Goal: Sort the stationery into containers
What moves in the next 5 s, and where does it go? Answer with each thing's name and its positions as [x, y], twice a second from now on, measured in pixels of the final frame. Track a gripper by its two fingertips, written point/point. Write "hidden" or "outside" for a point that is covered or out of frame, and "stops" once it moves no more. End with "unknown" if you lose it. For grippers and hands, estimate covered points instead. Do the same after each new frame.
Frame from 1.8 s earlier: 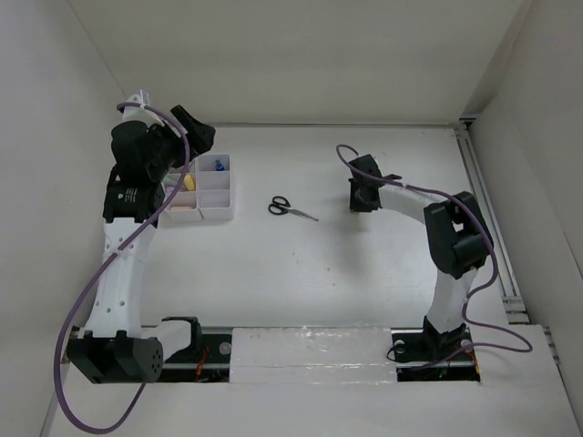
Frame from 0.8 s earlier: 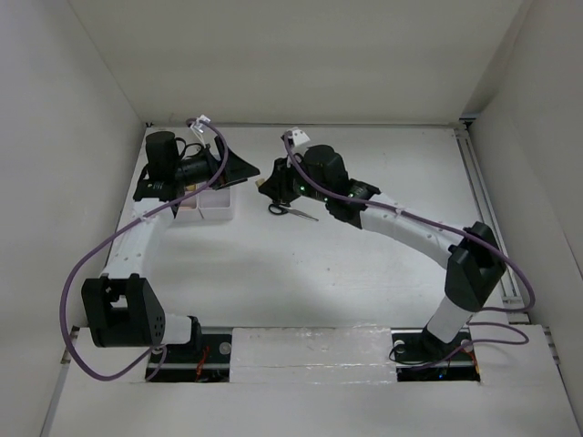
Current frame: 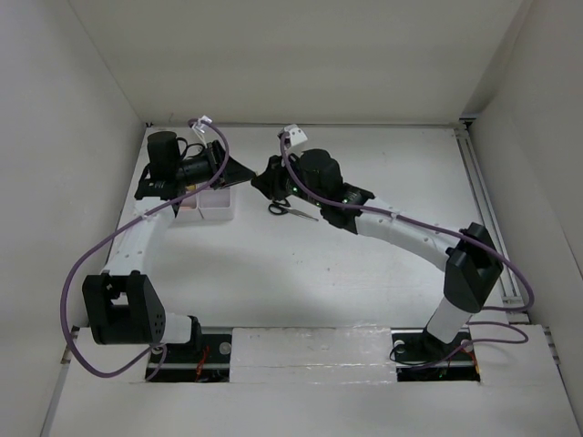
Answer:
small yellow eraser: [256, 176] hidden [222, 182] [215, 193] [211, 201] [213, 203] stops
robot's left gripper: [252, 175]/[255, 173] [252, 175]/[253, 175] [222, 177]/[224, 175] [206, 193]/[208, 191] [207, 197]/[209, 196] [207, 201]/[211, 197] [203, 196]/[222, 179] [202, 177]/[227, 159] [209, 177]/[233, 161] stops
robot's right gripper: [252, 181]/[257, 179] [243, 186]/[262, 177] [257, 190]/[285, 180] [278, 191]/[306, 183] [282, 191]/[310, 183] [280, 195]/[307, 186] [285, 197]/[311, 189] [288, 199]/[299, 194] [286, 201]/[296, 195] [284, 198]/[291, 194] [291, 202]/[291, 202]

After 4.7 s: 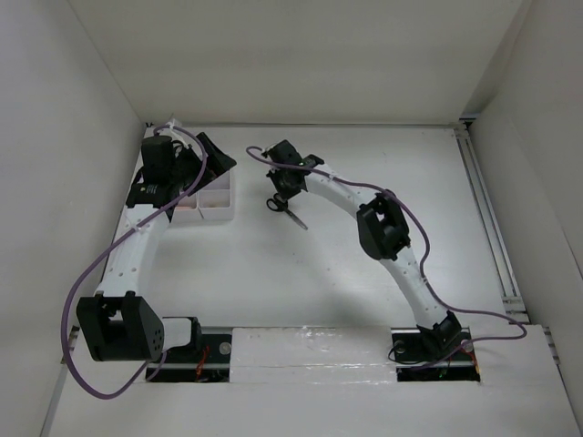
black-handled scissors: [285, 210] [297, 214] [280, 199] [263, 190] [246, 182] [237, 181] [213, 172] [191, 163] hidden hidden hidden
robot's left gripper: [210, 177]/[234, 161] [224, 174]/[246, 163] [240, 174]/[256, 168] [240, 172]/[255, 169] [242, 170]/[250, 168] [242, 169]/[243, 169] [206, 157]/[208, 155] [175, 144]/[177, 143] [179, 155]/[181, 153] [194, 156]/[196, 154] [195, 153]/[196, 151]
robot's right gripper: [286, 197]/[286, 197] [301, 200]/[301, 200] [284, 152]/[284, 152] [266, 150]/[266, 150] [252, 159]/[252, 159] [237, 162]/[256, 163] [264, 180]/[292, 180] [291, 199]/[317, 198] [293, 214]/[319, 212] [299, 220]/[324, 218] [301, 227]/[327, 224]

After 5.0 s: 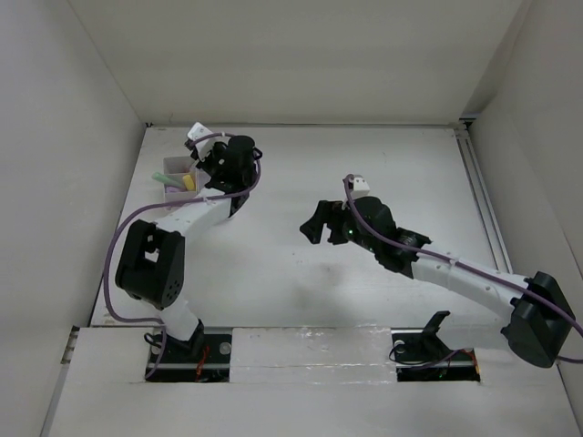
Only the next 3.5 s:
robot's left gripper: [195, 153]/[197, 151] [196, 157]/[197, 154] [200, 166]/[201, 163] [196, 178]/[206, 162] [181, 154]/[201, 121] [170, 183]/[199, 155] [168, 219]/[202, 200] [144, 228]/[174, 207]
robot's right gripper: [301, 227]/[326, 224] [301, 228]/[326, 225] [305, 233]/[330, 228] [306, 233]/[331, 228] [306, 231]/[330, 226] [346, 202]/[376, 199] [390, 211]/[423, 210] [401, 214]/[434, 215]

